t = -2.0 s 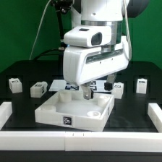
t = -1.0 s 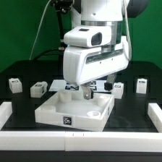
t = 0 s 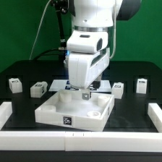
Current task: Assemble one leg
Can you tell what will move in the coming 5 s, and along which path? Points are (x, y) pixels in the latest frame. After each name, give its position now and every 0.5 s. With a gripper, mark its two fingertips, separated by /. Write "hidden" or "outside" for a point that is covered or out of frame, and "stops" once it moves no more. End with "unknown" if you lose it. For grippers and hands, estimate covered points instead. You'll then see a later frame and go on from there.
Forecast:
white square tabletop: (76, 109) (76, 109) (76, 109) (76, 109) (76, 110) (80, 111) (100, 114) (112, 118) (122, 120) stops
robot gripper: (87, 99)/(96, 88) (91, 97)/(98, 87) (91, 105)/(97, 94) (90, 105)/(96, 95) (92, 103)/(94, 98) (95, 103)/(96, 100) (104, 105)/(104, 102) (115, 108)/(113, 105) (123, 110)/(121, 106) (124, 114)/(119, 103) (124, 115)/(119, 102)

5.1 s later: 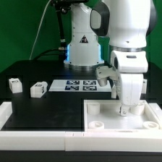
robot gripper: (124, 115)/(118, 102) (121, 92)/(119, 82) (116, 92)/(125, 83) (115, 88)/(138, 83) (118, 85)/(146, 84) (123, 81)/(151, 82) (124, 77)/(153, 80) (125, 78)/(153, 80) (131, 78)/(158, 82) (130, 81)/(157, 85) (132, 83)/(155, 87)

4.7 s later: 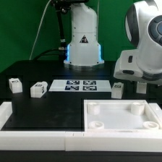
white table leg: (142, 86) (142, 86) (142, 86) (145, 77) (147, 70) (148, 70) (151, 69) (155, 68) (155, 69) (152, 74) (147, 79)
robot gripper: (132, 83)/(158, 86) (132, 84)/(153, 87) (137, 85)/(148, 86) (138, 76)/(151, 77) (140, 70)/(154, 71) (142, 73)/(155, 74) (145, 71)/(158, 72) (148, 69)/(161, 71) (148, 70)/(161, 71) (145, 74)/(159, 75) (139, 79)/(156, 79)

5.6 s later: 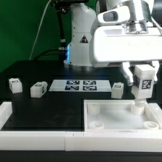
white table leg: (143, 85) (153, 103) (154, 109) (154, 110) (154, 110) (154, 110) (154, 110) (154, 110) (154, 110) (153, 109) (152, 108)
robot gripper: (134, 85)/(152, 83) (144, 102)/(161, 100) (146, 109)/(161, 107) (144, 110)/(161, 108) (137, 112)/(161, 107) (140, 101)/(161, 97) (138, 103)/(161, 99) (138, 106)/(161, 100) (139, 105)/(161, 101) (142, 103)/(161, 104) (143, 102)/(161, 105)

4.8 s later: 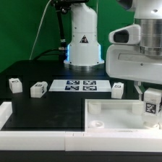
robot gripper: (143, 102)/(161, 106) (142, 103)/(161, 103) (142, 104)/(161, 100) (141, 105)/(161, 97) (145, 104)/(161, 100) (146, 101)/(161, 103) (144, 99)/(161, 106) (137, 99)/(161, 106) (136, 103)/(161, 102) (137, 103)/(161, 102) (143, 101)/(161, 105)

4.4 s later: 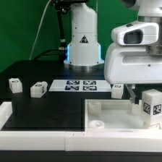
robot gripper: (136, 104)/(161, 102) (142, 101)/(161, 104) (145, 100)/(161, 106) (139, 101)/(161, 106) (133, 102)/(161, 107) (137, 102)/(161, 107) (141, 101)/(160, 108) (142, 101)/(160, 109) (138, 101)/(161, 110) (137, 103)/(161, 108) (138, 107)/(161, 105)

